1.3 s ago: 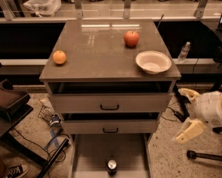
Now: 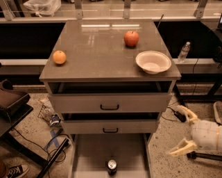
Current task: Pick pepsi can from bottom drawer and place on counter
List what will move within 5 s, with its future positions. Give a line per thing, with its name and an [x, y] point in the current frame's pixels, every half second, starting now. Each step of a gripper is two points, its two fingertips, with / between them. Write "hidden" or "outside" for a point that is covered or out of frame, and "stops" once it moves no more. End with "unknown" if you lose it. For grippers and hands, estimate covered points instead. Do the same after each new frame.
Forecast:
robot gripper: [178, 107]/[167, 154] [167, 125]/[154, 167] [157, 142]/[146, 177] [148, 143]/[140, 177] [146, 143]/[138, 177] [131, 145]/[125, 177] [125, 147]/[117, 177] [120, 148]/[111, 177] [118, 150]/[109, 177] [116, 153]/[107, 177] [113, 155]/[106, 174]

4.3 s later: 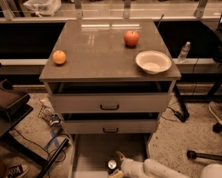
blue pepsi can: [112, 167] [111, 167] [111, 167] [113, 166] [118, 161] [129, 146] [138, 132] [141, 128] [143, 124] [139, 103] [136, 69]
robot gripper: [117, 152]/[108, 177] [114, 154]/[107, 175] [111, 156]/[106, 172] [111, 156]/[107, 168] [116, 150]/[113, 163] [127, 134]/[123, 147] [138, 119]/[133, 132] [140, 115]/[135, 128] [142, 110]/[136, 124] [138, 87]/[132, 101] [134, 51]/[127, 64]

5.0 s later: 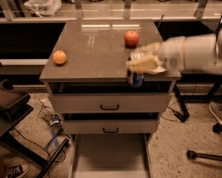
blue pepsi can: [136, 69] [124, 39] [108, 23] [101, 26] [99, 23] [95, 26] [90, 29] [88, 33] [86, 37] stops
robot gripper: [134, 51]/[127, 64] [119, 22]/[112, 30] [103, 6]/[97, 12] [96, 10]/[90, 15] [94, 8]/[89, 13] [90, 11]/[85, 15] [86, 14]/[80, 18] [83, 19]/[78, 23] [81, 24]/[76, 28] [81, 24]/[76, 28] [80, 24]/[76, 30]

